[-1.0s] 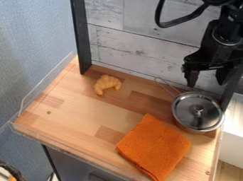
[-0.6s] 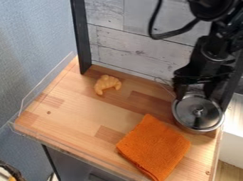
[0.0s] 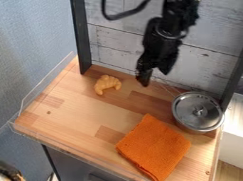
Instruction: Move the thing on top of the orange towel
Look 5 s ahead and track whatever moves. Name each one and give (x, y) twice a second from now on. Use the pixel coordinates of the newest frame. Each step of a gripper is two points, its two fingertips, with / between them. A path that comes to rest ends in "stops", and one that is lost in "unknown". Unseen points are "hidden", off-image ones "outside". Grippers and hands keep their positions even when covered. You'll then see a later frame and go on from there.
toy croissant: (107, 84) (107, 84) (107, 84) (107, 84) (107, 84) (109, 78) (111, 73) (112, 68) (127, 83) (145, 104) (156, 120)
black robot gripper: (145, 86)/(166, 74) (126, 81)/(135, 65) (118, 82)/(112, 65) (111, 87)/(102, 71) (111, 91)/(101, 77) (112, 85)/(104, 72) (113, 79)/(106, 68) (114, 73)/(109, 64) (129, 90)/(125, 79) (147, 112)/(145, 100) (156, 129)/(156, 116)

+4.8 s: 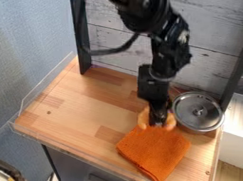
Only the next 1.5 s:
toy croissant: (156, 116) (155, 125) (153, 133) (151, 142)
black robot gripper: (157, 125)/(157, 113) (154, 134)/(154, 121) (152, 142)/(152, 129) (149, 151)/(150, 137)

